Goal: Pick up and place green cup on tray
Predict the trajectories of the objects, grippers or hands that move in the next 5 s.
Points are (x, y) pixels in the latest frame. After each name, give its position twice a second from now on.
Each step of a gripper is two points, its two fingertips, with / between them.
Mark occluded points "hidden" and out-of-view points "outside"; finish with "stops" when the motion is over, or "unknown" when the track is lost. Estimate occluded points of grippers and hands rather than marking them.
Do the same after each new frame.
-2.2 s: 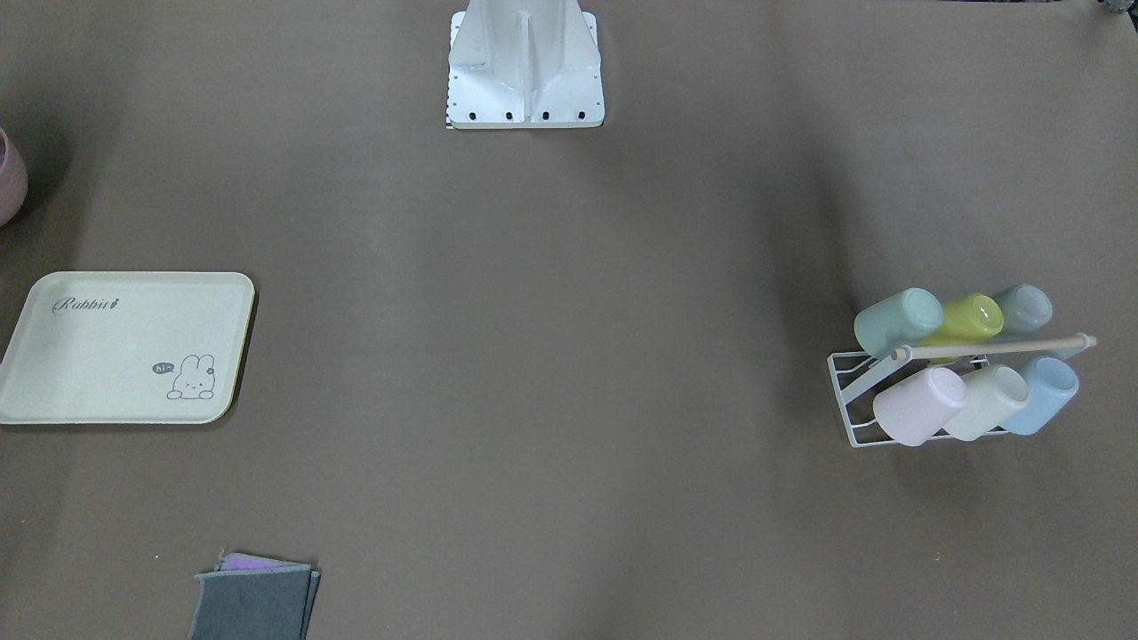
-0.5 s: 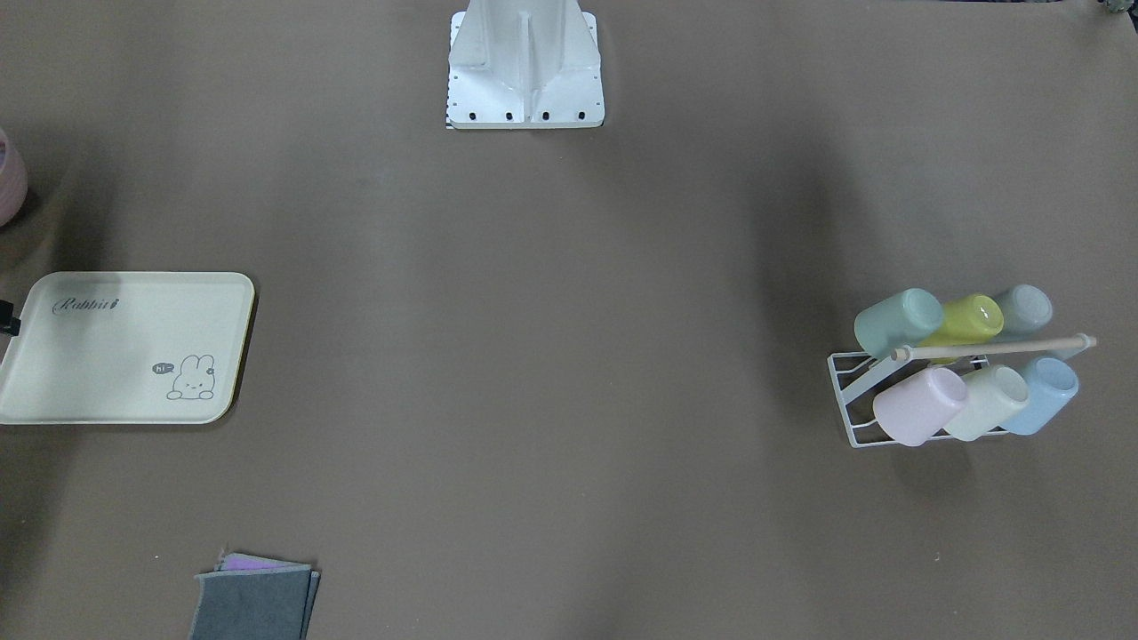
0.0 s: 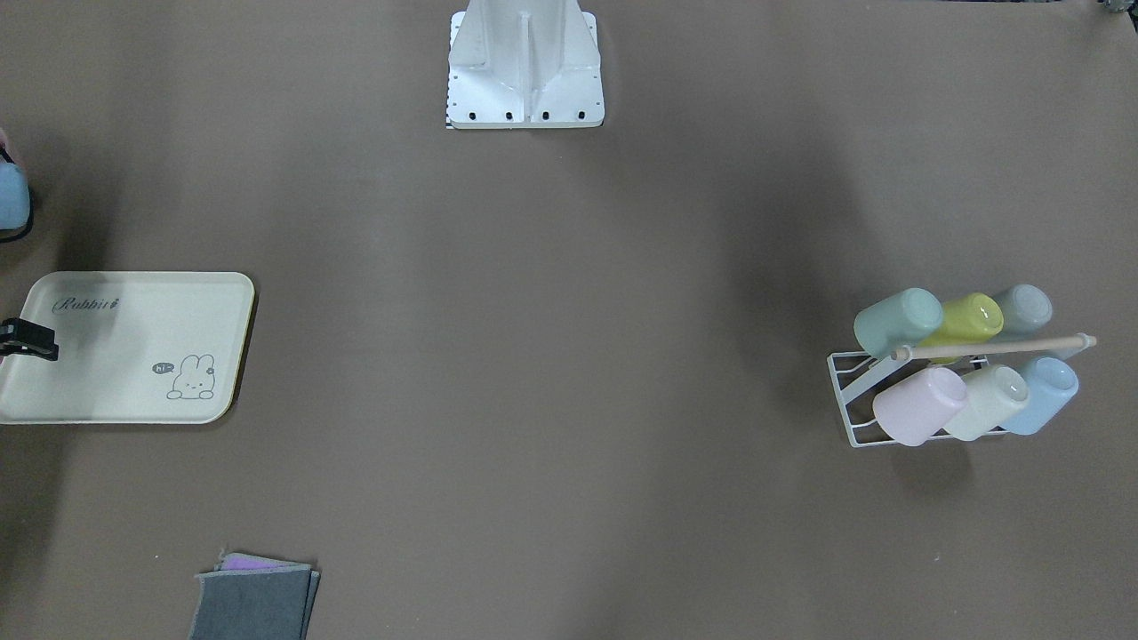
robot's left gripper: outside (1108, 228)/(1026, 205) (947, 265)/(874, 224) (878, 256)/(847, 221) (861, 232)/(865, 213) (862, 248)/(892, 232) (846, 285)/(886, 266) (852, 297)/(898, 275) (854, 307)/(901, 284) (870, 323)/(916, 297) (868, 337)/(915, 310)
robot's right gripper: (53, 358)/outside (61, 361)/outside (38, 357)/outside (25, 344)/outside (23, 343)/outside (20, 343)/(1, 344) (22, 344)/(6, 344) (17, 343)/(12, 343) (21, 337)/(16, 337) (2, 333)/outside outside

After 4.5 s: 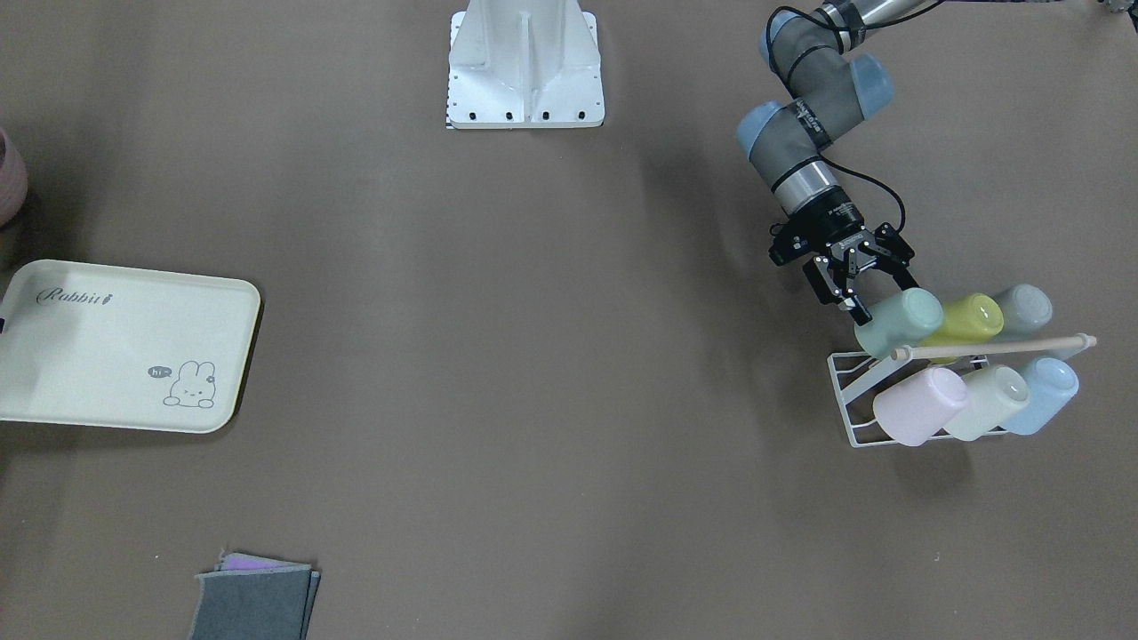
green cup: (898, 322) (898, 322) (900, 321) (908, 314) (921, 304) (933, 293) (922, 286) (906, 279) (879, 272) (754, 274) (659, 267)
white tray with rabbit print: (121, 345) (114, 341) (147, 346) (232, 343) (341, 331) (450, 319) (506, 305) (550, 290) (590, 279) (583, 292) (583, 292)
robot's left gripper: (870, 323)/(916, 297) (868, 337)/(915, 310) (870, 344)/(918, 317) (886, 347)/(922, 325) (892, 341)/(928, 320) (916, 315)/(952, 295) (938, 287)/(976, 268) (956, 265)/(984, 260) (870, 279)/(865, 289) (768, 289)/(735, 284) (673, 292)/(637, 270)
robot's right gripper: (2, 333)/outside outside (16, 336)/(14, 337) (118, 360)/(115, 361) (235, 354)/(232, 355) (337, 318)/(334, 319) (410, 294)/(407, 295) (461, 283)/(458, 284) (480, 274)/(477, 275) (479, 280)/(471, 281) (483, 287)/(434, 294)

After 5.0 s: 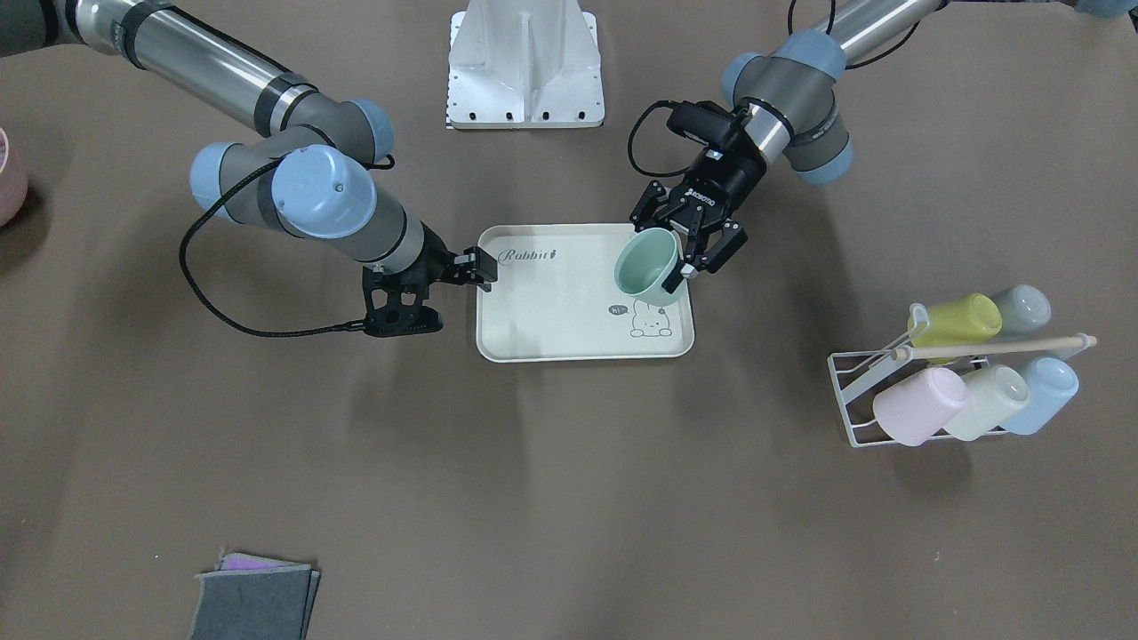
green cup: (651, 267) (620, 262) (591, 259) (583, 276) (579, 279) (574, 288) stops
robot's left gripper: (665, 291)/(629, 267) (617, 280)/(587, 247) (597, 284)/(571, 249) (591, 301)/(564, 267) (586, 306)/(560, 272) (591, 308)/(561, 270) (599, 309)/(562, 263) (593, 301)/(550, 251) (667, 369)/(603, 326) (944, 457)/(850, 429) outside/(1103, 409)
robot's right gripper: (480, 289)/(428, 296) (401, 313)/(342, 326) (291, 306)/(228, 323) (148, 277)/(82, 297) (17, 261)/outside outside outside outside outside stops

